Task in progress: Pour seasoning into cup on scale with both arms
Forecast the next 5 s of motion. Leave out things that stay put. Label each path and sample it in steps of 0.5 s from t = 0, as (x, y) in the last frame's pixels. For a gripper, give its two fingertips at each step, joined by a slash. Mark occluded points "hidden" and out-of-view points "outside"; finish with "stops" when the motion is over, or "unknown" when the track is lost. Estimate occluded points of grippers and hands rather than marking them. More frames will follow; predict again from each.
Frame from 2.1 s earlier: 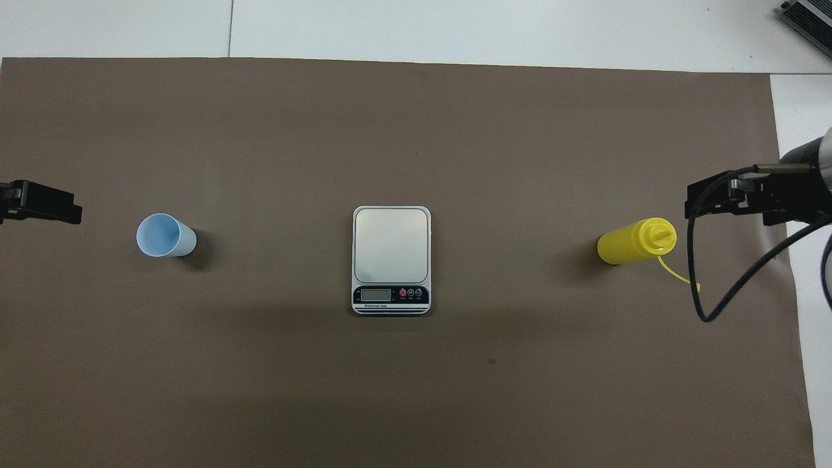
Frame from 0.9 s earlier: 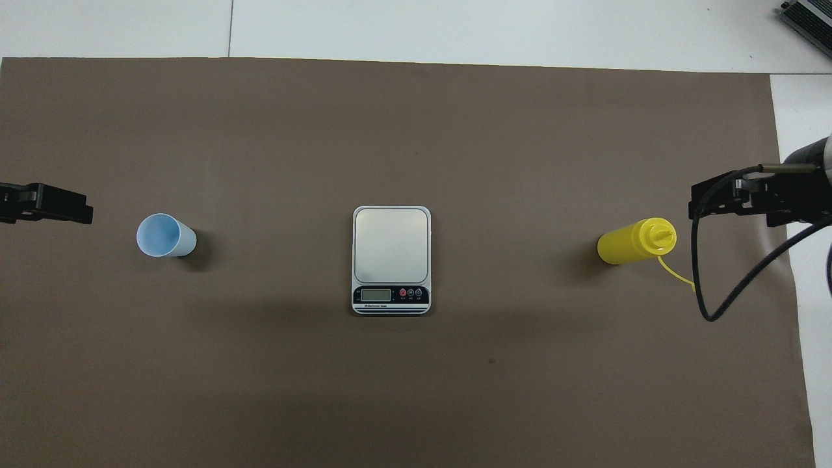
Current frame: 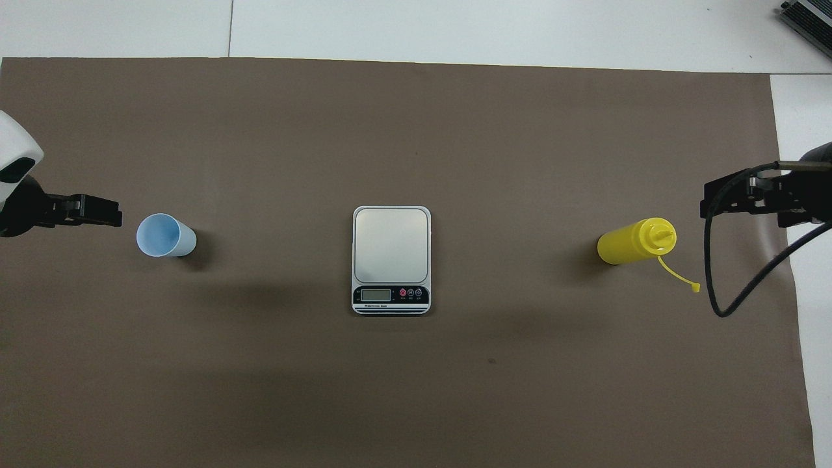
light blue cup: (166, 235) (166, 235) (166, 235) (166, 235) (166, 235) (157, 227) (164, 211) (230, 205) (327, 206) (373, 226) (389, 234)
robot's left gripper: (118, 221)/(58, 224) (133, 228)/(78, 238) (139, 227)/(88, 238) (163, 232)/(115, 244) (166, 238)/(125, 249) (147, 241)/(144, 241) (128, 216)/(126, 216) (209, 203)/(207, 204) (299, 208)/(298, 209) (360, 231)/(358, 231) (369, 235)/(367, 235)

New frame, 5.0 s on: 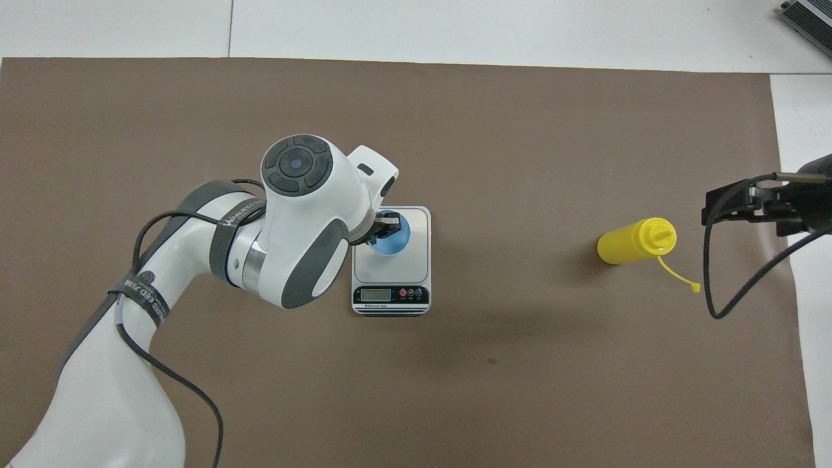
robot's left gripper: (369, 235)/(367, 235) (370, 237)/(365, 238) (379, 227)/(335, 232) (312, 184)/(259, 195) (227, 183)/(168, 188) (139, 197)/(74, 195) (95, 210)/(25, 206) (76, 213)/outside (79, 213)/(3, 213) (84, 217)/(8, 216) (84, 218)/(8, 218)
robot's right gripper: (779, 226)/(708, 216) (781, 223)/(710, 213) (782, 223)/(711, 213) (792, 229)/(722, 218) (803, 232)/(736, 235) (783, 231)/(737, 253) (737, 246)/(710, 277) (703, 244)/(683, 277) (678, 235)/(659, 272) (656, 232)/(638, 270) (637, 229)/(619, 265)

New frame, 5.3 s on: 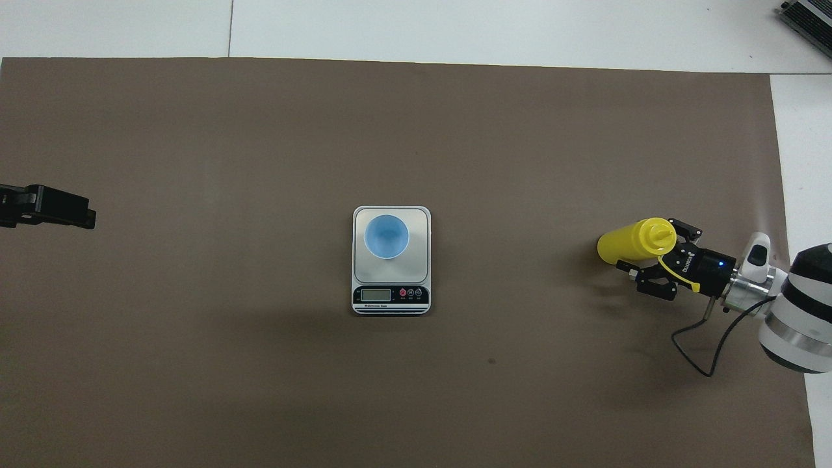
yellow squeeze bottle: (637, 242) (635, 238) (637, 229) (652, 197) (644, 176) (557, 169) (483, 194) (468, 203) (485, 195) (480, 182) (491, 193)
robot's right gripper: (636, 223)/(618, 259) (627, 214)/(610, 248) (622, 211)/(611, 233) (637, 178)/(627, 201) (609, 159)/(601, 184) (548, 155)/(540, 184) (495, 179)/(490, 208) (477, 184)/(477, 213) (476, 172)/(481, 200) (469, 170)/(480, 197) (475, 181)/(484, 208)

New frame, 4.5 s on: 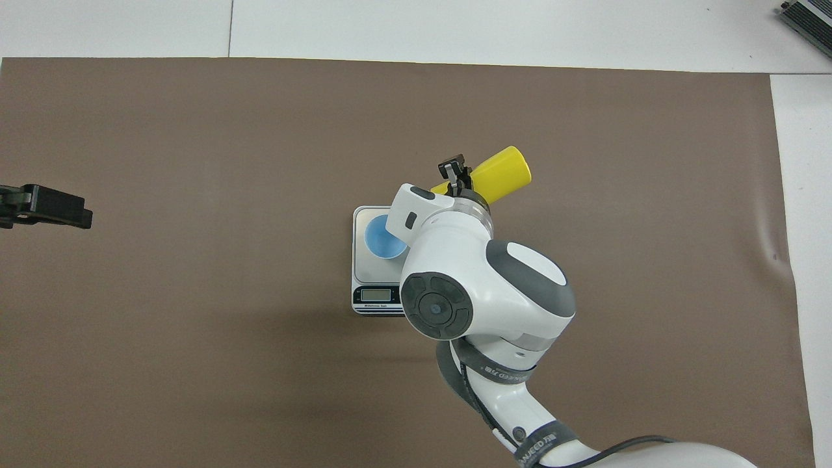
yellow squeeze bottle: (480, 182) (491, 192) (469, 203) (473, 204) (473, 208) (471, 209) (471, 209) (473, 209) (487, 208) (501, 206) (512, 202)
robot's right gripper: (469, 170)/(480, 197) (475, 181)/(485, 208) (468, 183)/(477, 211) (473, 188)/(481, 216) (473, 189)/(480, 217) (472, 190)/(479, 217) (471, 190)/(478, 217) (471, 190)/(478, 217) (476, 187)/(481, 215) (504, 184)/(501, 215) (513, 183)/(505, 213)

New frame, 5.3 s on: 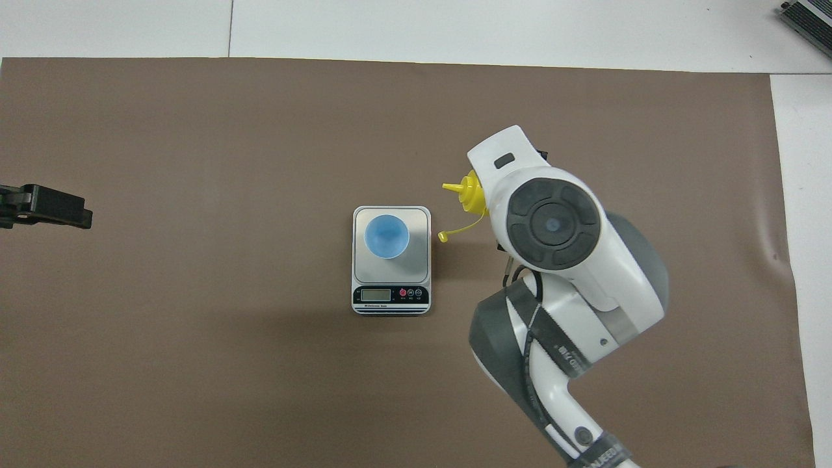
yellow squeeze bottle: (514, 199) (577, 191) (593, 199) (604, 216) (602, 225) (598, 232) (600, 233) (602, 237) stops
robot's right gripper: (547, 175)/(535, 206) (583, 183)/(574, 211) (586, 197)/(576, 222) (591, 202)/(580, 227) (586, 210)/(576, 233) (588, 213)/(574, 242) (595, 208)/(577, 249) (620, 226)/(605, 269) (637, 240)/(627, 285) (677, 218)/(665, 265) (685, 210)/(665, 257)

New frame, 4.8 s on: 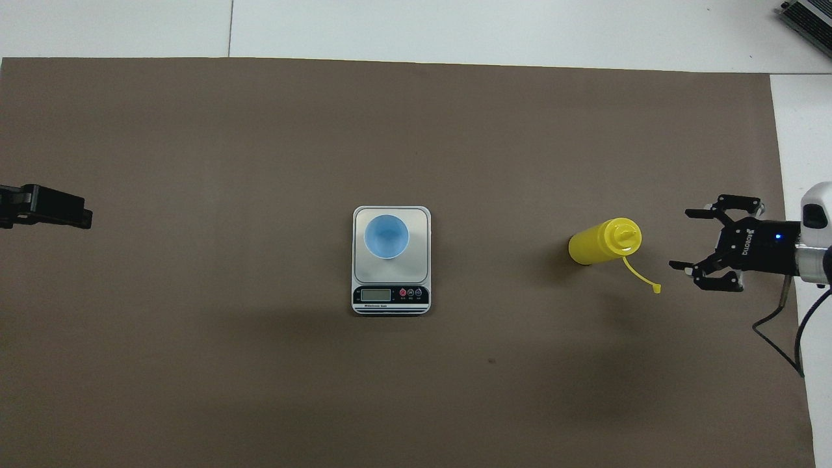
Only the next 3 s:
robot's right gripper: (687, 212)/(672, 260) (686, 201)/(659, 248) (675, 198)/(627, 233) (694, 182)/(627, 200) (725, 179)/(652, 197) (729, 199)/(654, 206) (708, 216)/(637, 222)

